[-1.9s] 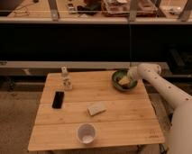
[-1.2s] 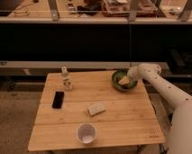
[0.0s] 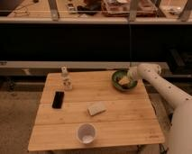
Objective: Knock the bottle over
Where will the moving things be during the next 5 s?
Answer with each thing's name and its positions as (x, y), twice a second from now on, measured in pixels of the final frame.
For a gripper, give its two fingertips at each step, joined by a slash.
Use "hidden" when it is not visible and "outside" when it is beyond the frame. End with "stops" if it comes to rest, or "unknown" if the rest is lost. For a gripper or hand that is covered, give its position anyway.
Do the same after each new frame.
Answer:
robot's right gripper: (119, 81)/(128, 68) (114, 75)/(122, 61) (103, 64)/(107, 52) (97, 56)/(97, 53) (97, 55)/(97, 53) (88, 52)/(88, 51) (77, 48)/(76, 46) (77, 48)/(76, 46) (76, 47)/(75, 45) (77, 48)/(76, 47) (80, 49)/(79, 48)

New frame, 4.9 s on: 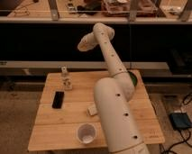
robot's right gripper: (79, 49)/(78, 48) (83, 51)/(82, 50) (84, 54)/(83, 53) (79, 60)/(77, 59) (73, 58)/(71, 57) (68, 58)/(66, 58) (66, 59)/(64, 58) (63, 60)/(61, 59) (62, 62)/(61, 62) (61, 65)/(60, 65) (60, 67)/(59, 67)

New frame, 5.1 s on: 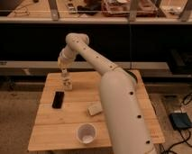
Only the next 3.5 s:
small white labeled bottle: (67, 80) (67, 80) (67, 80) (67, 80) (67, 80) (67, 80) (69, 83) (78, 93)
robot's right gripper: (60, 67)/(59, 67) (60, 67)/(58, 67) (61, 67)/(59, 67) (63, 66)/(62, 66) (64, 66)/(62, 65) (63, 66)/(61, 66) (67, 70)/(65, 70) (76, 80)/(74, 79)

